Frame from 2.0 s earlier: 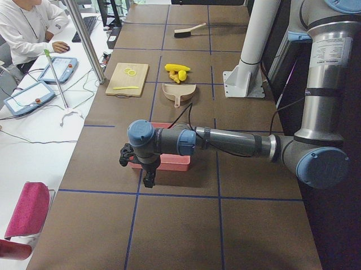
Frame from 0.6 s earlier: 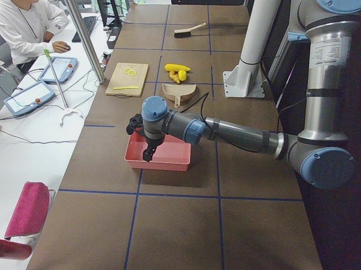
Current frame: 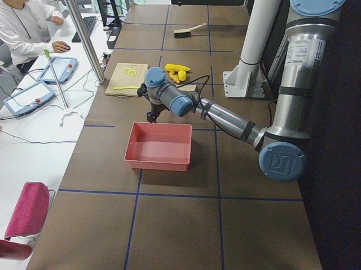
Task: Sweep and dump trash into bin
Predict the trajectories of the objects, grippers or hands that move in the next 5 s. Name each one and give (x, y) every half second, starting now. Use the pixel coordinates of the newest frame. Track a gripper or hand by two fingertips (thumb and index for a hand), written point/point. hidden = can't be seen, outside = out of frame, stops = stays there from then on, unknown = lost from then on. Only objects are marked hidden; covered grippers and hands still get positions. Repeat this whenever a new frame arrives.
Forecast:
hand brush with black bristles: (188, 31) (188, 31) (188, 31) (188, 31) (188, 31) (187, 31) (186, 31) (183, 37) (181, 42) (182, 47) (183, 51)
hand on the right: (55, 21)/(59, 25) (68, 21)/(72, 23) (81, 21)/(85, 22) (87, 21)/(92, 21) stops
robot's left gripper: (155, 122)/(168, 110) (161, 105)/(174, 96) (163, 100)/(176, 92) (162, 100)/(175, 93) (162, 100)/(175, 93) (162, 100)/(174, 93) (165, 96)/(179, 90) (166, 99)/(180, 97) (171, 102)/(185, 101) (174, 104)/(187, 103) (175, 105)/(182, 105)
robot's right gripper: (181, 4)/outside (185, 9)/(183, 4) (190, 20)/(189, 15) (194, 27)/(193, 22) (196, 32)/(195, 27) (197, 32)/(196, 30) (196, 31)/(195, 30) (192, 37)/(191, 35) (191, 42)/(190, 41) (193, 47)/(192, 46) (193, 51)/(192, 50)

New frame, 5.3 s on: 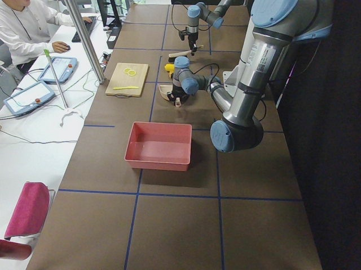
beige dustpan: (175, 93) (174, 91) (173, 89) (174, 88) (175, 86) (175, 85) (174, 83) (173, 82) (170, 79) (167, 76) (162, 76)
hand brush with black bristles: (183, 54) (185, 56) (186, 59) (186, 62) (186, 64) (186, 66) (185, 64) (183, 62) (182, 57) (180, 52) (178, 47)
yellow corn cob: (177, 67) (177, 67) (177, 68) (176, 70) (175, 72) (174, 74) (173, 75) (172, 75) (169, 73) (165, 69) (161, 68)
yellow oval toy food: hidden hidden hidden hidden hidden (185, 79) hidden hidden hidden hidden (168, 72)
tan ginger root: (174, 77) (174, 77) (174, 77) (173, 78) (172, 79) (171, 80) (170, 80) (170, 79) (167, 78) (164, 75) (160, 75)
robot's left gripper: (175, 105)/(180, 105) (172, 102)/(176, 103) (172, 101)/(177, 102) (172, 101)/(177, 101) (174, 97)/(178, 97) (174, 95)/(179, 95) (174, 93)/(178, 93) (174, 92)/(178, 92) (173, 91)/(177, 91) (173, 91)/(177, 90) (169, 87)/(174, 86)
robot's right gripper: (193, 54)/(192, 53) (194, 57)/(193, 56) (196, 60)/(196, 58) (198, 63)/(198, 61) (198, 65)/(197, 63) (196, 68)/(196, 67) (198, 71)/(197, 70) (195, 67)/(195, 66) (192, 58)/(192, 57) (192, 57)/(192, 56) (189, 47)/(189, 46)

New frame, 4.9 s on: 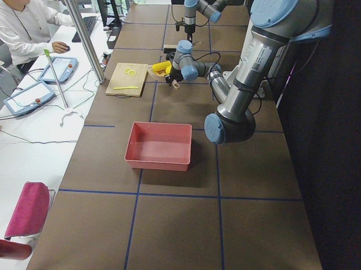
beige dustpan: (164, 74) (156, 86) (148, 99) (145, 113) (145, 130) (146, 146) (149, 150) (152, 149) (161, 128) (169, 106) (176, 88)
yellow corn cob: (162, 66) (154, 78) (146, 90) (143, 104) (145, 118) (147, 132) (149, 136) (152, 134) stops
yellow oval toy food: (169, 70) (163, 81) (158, 92) (155, 98) hidden hidden hidden (164, 147) stops
tan ginger root: (161, 73) (155, 87) (148, 100) (144, 114) (143, 128) (141, 142) (141, 149) stops
hand on the left: (65, 46)/(70, 48) (56, 42)/(60, 44) (46, 38)/(50, 41) (41, 36)/(45, 39) outside outside outside outside outside outside outside
robot's left gripper: (170, 86)/(174, 85) (166, 95)/(170, 93) (162, 107)/(167, 105) (163, 133)/(168, 130) (162, 150)/(168, 148) (154, 163)/(161, 163) (149, 165)/(156, 166) (149, 160)/(156, 161) (150, 128)/(157, 129) (163, 105)/(169, 106) (178, 99)/(183, 99)

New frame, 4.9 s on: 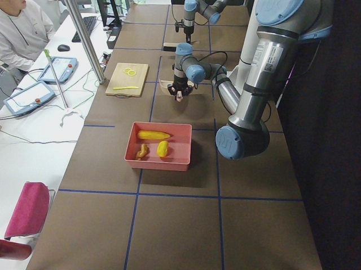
beige dustpan: (176, 88) (179, 89) (181, 91) (180, 93) stops
hand brush with black bristles: (178, 47) (178, 47) (178, 47) (178, 46) (177, 46) (180, 37) (183, 32) stops
hand on the left: outside outside outside outside outside outside (47, 29)/(52, 31) (50, 32)/(55, 34) (56, 37)/(61, 39) (61, 42)/(66, 44) (64, 45)/(69, 47)
robot's left gripper: (176, 100)/(181, 100) (180, 100)/(185, 101) (178, 101)/(183, 102) (173, 98)/(187, 100) (163, 91)/(178, 94) (152, 106)/(167, 107) (141, 135)/(156, 128) (142, 155)/(155, 144) (146, 159)/(158, 146) (152, 162)/(162, 148) (157, 171)/(165, 154)
robot's right gripper: (188, 47)/(188, 46) (188, 48)/(188, 46) (189, 50)/(188, 48) (189, 52)/(189, 50) (187, 49)/(187, 48) (189, 38)/(189, 36) (193, 32)/(192, 30) (193, 32)/(193, 30) (193, 32)/(193, 30) (193, 33)/(193, 29) (189, 25)/(191, 21)

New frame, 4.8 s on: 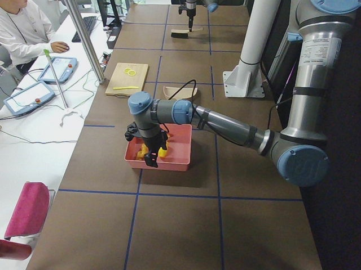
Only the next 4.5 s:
robot's left gripper: (156, 166)/(165, 150) (157, 179)/(163, 160) (154, 193)/(159, 173) (152, 193)/(155, 173) (150, 192)/(152, 172) (150, 193)/(153, 173) (151, 189)/(154, 169) (152, 189)/(155, 169) (156, 193)/(158, 173) (157, 196)/(160, 176)
robot's right gripper: (192, 31)/(192, 26) (188, 18)/(189, 14) (185, 5)/(185, 0) outside stops

